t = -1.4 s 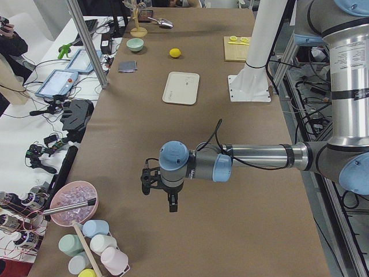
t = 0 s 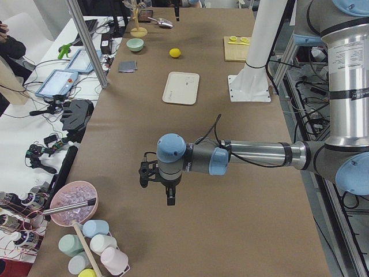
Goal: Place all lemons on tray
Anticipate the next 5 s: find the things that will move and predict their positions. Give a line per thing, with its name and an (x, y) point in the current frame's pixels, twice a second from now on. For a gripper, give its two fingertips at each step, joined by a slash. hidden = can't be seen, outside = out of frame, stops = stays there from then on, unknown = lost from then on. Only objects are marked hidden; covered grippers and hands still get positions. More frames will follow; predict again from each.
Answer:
yellow lemon: (175, 53) (175, 53) (175, 53) (175, 53) (175, 53) (175, 53) (173, 54) (174, 58) (179, 65) (182, 70) (182, 72)
green lemon: hidden (171, 147) (171, 147) (171, 147) (171, 147) (171, 147) (171, 147) (171, 147) (171, 147) (170, 142) (169, 133)
left gripper: (171, 205)/(171, 203) (154, 171)/(154, 169) (155, 153)/(155, 151) (160, 148)/(160, 146) (165, 147)/(165, 145) (169, 147)/(169, 144) (170, 149)/(171, 144) (170, 151)/(172, 144) (169, 151)/(171, 145) (168, 147)/(170, 140) (167, 137)/(169, 131)
right gripper: (178, 21)/(178, 20) (177, 32)/(177, 31) (173, 42)/(173, 41) (173, 48)/(173, 46) (174, 53)/(174, 50) (174, 56)/(174, 53) (173, 57)/(173, 54) (174, 60)/(174, 57) (180, 68)/(179, 64) (180, 69)/(179, 65) (176, 63)/(174, 59)

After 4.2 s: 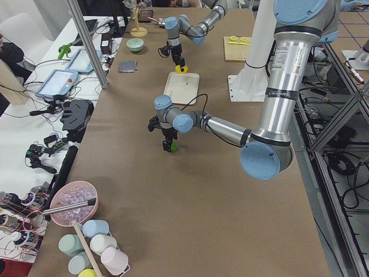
green lemon: (171, 147) (170, 137) (168, 128) (166, 119) (171, 107) (177, 95) (178, 92) stops
left gripper: (168, 152)/(171, 145) (167, 142)/(170, 136) (166, 133)/(168, 127) (165, 123)/(167, 118) (170, 111)/(172, 106) (176, 98)/(177, 94) (176, 96)/(177, 92) (175, 97)/(176, 92) (173, 99)/(174, 94) (157, 119)/(158, 117) (157, 157)/(158, 155)
right gripper: (182, 72)/(181, 68) (178, 66)/(176, 62) (174, 60)/(171, 57) (170, 55)/(167, 51) (171, 42)/(169, 40) (172, 30)/(171, 28) (173, 22)/(172, 21) (173, 17)/(172, 15) (174, 11)/(173, 10) stops

